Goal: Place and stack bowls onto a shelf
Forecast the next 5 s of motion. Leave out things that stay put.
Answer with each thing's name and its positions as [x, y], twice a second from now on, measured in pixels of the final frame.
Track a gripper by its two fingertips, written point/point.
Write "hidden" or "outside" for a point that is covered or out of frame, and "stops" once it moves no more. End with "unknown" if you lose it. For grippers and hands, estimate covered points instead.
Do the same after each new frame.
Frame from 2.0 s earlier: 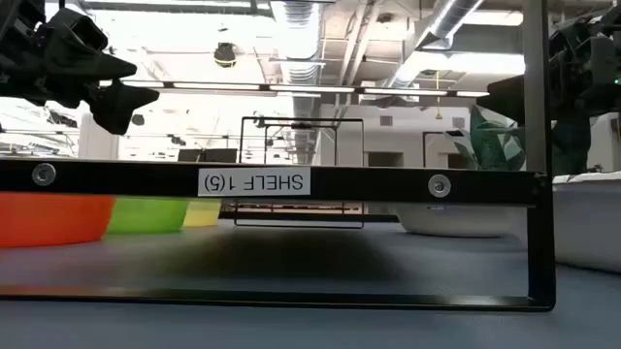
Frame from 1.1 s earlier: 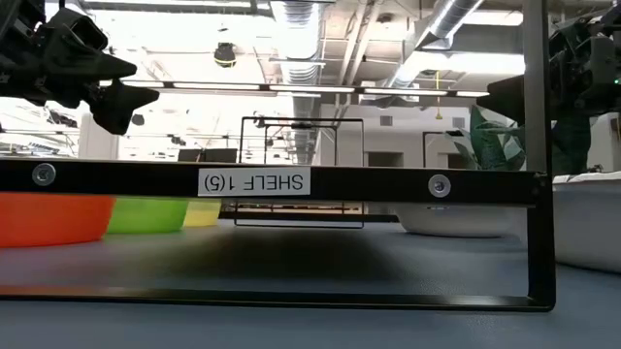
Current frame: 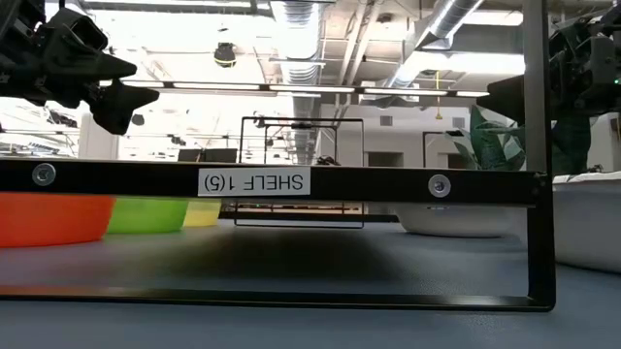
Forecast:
robot's left gripper: [153, 96]/[132, 73] [153, 96]/[132, 73] [153, 96]/[132, 73] [157, 103]/[147, 71] [166, 99]/[165, 67] [166, 33]/outside outside outside [162, 40]/[173, 18] [112, 109]/[135, 109] [132, 163]/[154, 160]
robot's right gripper: [482, 98]/[472, 110] [482, 98]/[472, 110] [482, 98]/[472, 110] [482, 98]/[472, 110] [482, 94]/[472, 110] [478, 70]/[471, 101] outside/[497, 0] [428, 13]/[433, 34] [366, 74]/[376, 88] [340, 67]/[351, 83] [337, 66]/[348, 83]

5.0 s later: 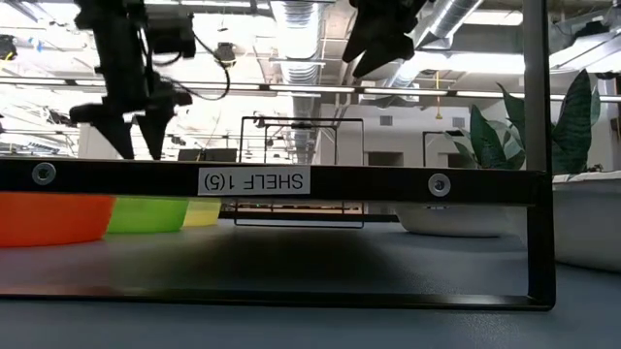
green plastic bowl: [145, 209] [145, 209] [145, 209] [145, 209] [145, 209] [159, 185] [178, 155] [196, 125] [273, 84] [342, 28] [322, 3]
robot's left gripper: [132, 163]/[154, 160] [129, 181]/[152, 175] [132, 155]/[155, 143] [130, 149]/[153, 136] [130, 149]/[153, 137] [130, 149]/[153, 138] [130, 149]/[153, 138] [130, 149]/[153, 138] [133, 148]/[155, 137] [139, 143]/[157, 127] [138, 140]/[155, 122]
robot's right gripper: [337, 66]/[348, 83] [292, 34]/[303, 56] [193, 81]/[204, 90] [149, 175]/[153, 168] [154, 192]/[158, 181] [161, 203]/[161, 197] [166, 201]/[166, 200] [185, 124]/[185, 124] [279, 73]/[279, 73] [345, 16]/[345, 17] outside

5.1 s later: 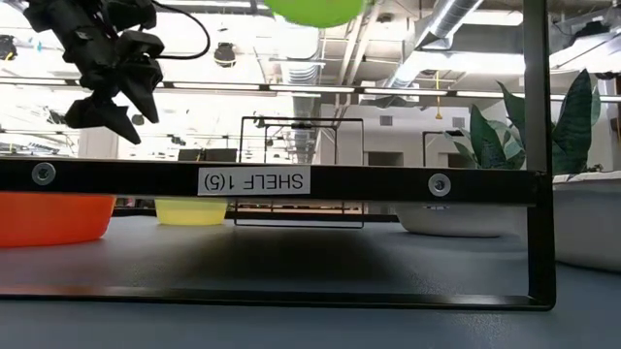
green plastic bowl: [314, 0] [259, 40] [318, 0] [307, 7] [262, 34] [243, 82] [254, 103] [269, 107] [279, 117] stops
robot's left gripper: [138, 139]/[154, 121] [136, 137]/[149, 117] [137, 137]/[150, 118] [142, 138]/[154, 120] [142, 138]/[155, 121] [143, 138]/[155, 122] [143, 139]/[156, 122] [143, 139]/[157, 124] [144, 137]/[153, 120] [148, 153]/[143, 143] [177, 157]/[188, 158]
robot's right gripper: outside outside outside outside [329, 53]/[328, 53] [329, 60]/[327, 60] [336, 84]/[335, 84] [360, 81]/[346, 82] [378, 84]/[352, 89] outside/[377, 18] outside

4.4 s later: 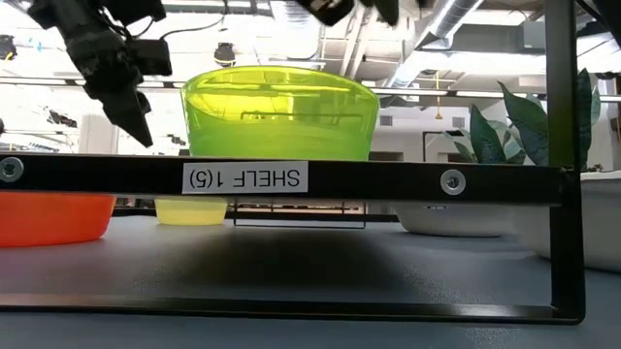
yellow plastic bowl: [191, 207] [191, 207] [191, 207] [191, 207] [190, 189] [189, 159] [191, 116] [199, 93] [202, 85] [201, 80] [183, 70]
robot's left gripper: [148, 144]/[142, 133] [176, 160]/[185, 158] [162, 166]/[181, 166] [163, 188]/[179, 186] [165, 203]/[168, 203] [166, 175]/[166, 175] [169, 119]/[169, 119] [179, 101]/[179, 101] [181, 95]/[181, 95] [181, 97]/[181, 97] [171, 80]/[171, 80]
robot's right gripper: [412, 18]/[384, 37] outside outside outside outside [348, 2]/[335, 13] [289, 7]/[277, 5] [286, 45]/[279, 41] outside [253, 33]/[231, 26] [254, 27]/[230, 21]

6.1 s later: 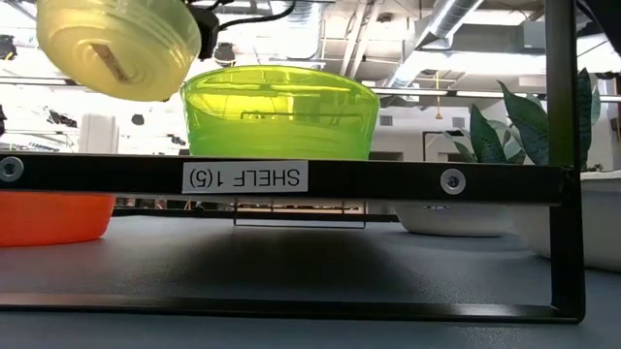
yellow plastic bowl: [119, 41] [131, 0] [142, 0] [148, 21] [228, 55] [266, 66] [253, 58] [241, 45] [235, 37] [232, 38] [256, 52]
robot's left gripper: [133, 78]/[133, 78] [156, 24]/[156, 24] [165, 22]/[165, 22] [150, 47]/[150, 47] [230, 89]/[230, 89] [250, 80]/[250, 80] [230, 78]/[230, 78] [227, 72]/[227, 72] [222, 65]/[222, 65] [218, 59]/[218, 59] [242, 73]/[242, 73]
robot's right gripper: outside outside outside outside [316, 26]/[285, 30] [318, 56]/[295, 49] [326, 54]/[303, 45] [343, 27]/[319, 20] [318, 5]/[293, 2] [342, 41]/[327, 49] [348, 55]/[349, 66]

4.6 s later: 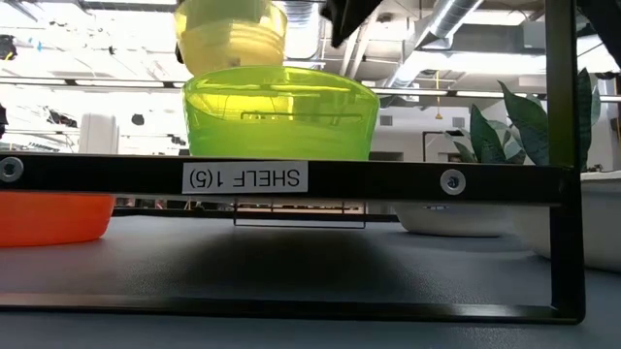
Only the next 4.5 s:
yellow plastic bowl: [231, 38] [262, 57] [303, 48] [313, 45] [316, 46] [318, 47] [327, 29] [329, 11] [320, 0] [305, 0]
robot's left gripper: [221, 64]/[221, 64] [243, 75]/[243, 75] [275, 56]/[275, 56] [279, 52]/[279, 52] [283, 47]/[283, 47] [288, 43]/[289, 43] [301, 32]/[310, 20] outside outside outside
robot's right gripper: [341, 45]/[333, 55] [350, 53]/[352, 64] [381, 22]/[390, 30] [338, 20]/[349, 29] [332, 34]/[342, 42] [344, 42]/[344, 42] [342, 40]/[343, 40] [343, 24]/[343, 25] [335, 15]/[335, 16] [340, 19]/[340, 20]

